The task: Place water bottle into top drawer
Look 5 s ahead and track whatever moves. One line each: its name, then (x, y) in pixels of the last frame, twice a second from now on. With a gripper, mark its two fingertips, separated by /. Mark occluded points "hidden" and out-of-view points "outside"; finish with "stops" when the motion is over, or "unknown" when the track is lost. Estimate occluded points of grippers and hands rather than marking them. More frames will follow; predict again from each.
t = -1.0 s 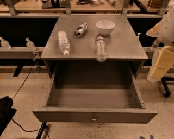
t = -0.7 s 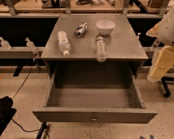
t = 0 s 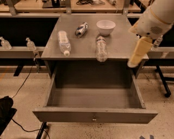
clear water bottle with red and blue label: (101, 49) (101, 49) (101, 49) (97, 48) (92, 47) (90, 45) (90, 41) (92, 40) (95, 45) (96, 52) (98, 63)
robot gripper with yellow fingers: (131, 65)/(130, 30) (111, 53)/(115, 29) (99, 51)/(108, 31) (91, 54)/(101, 37) (88, 55)/(97, 40) (90, 52)/(96, 41) (93, 50)/(98, 39) (97, 50)/(101, 39) (101, 54)/(105, 42) (102, 62)/(105, 50) (103, 73)/(106, 61)

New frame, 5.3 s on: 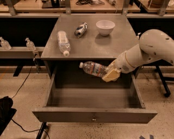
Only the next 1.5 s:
clear water bottle with red and blue label: (99, 71) (99, 83) (99, 90) (99, 92)
robot gripper with yellow fingers: (104, 80)/(106, 69) (105, 91)/(106, 79) (105, 97)/(106, 85) (105, 99)/(106, 87)

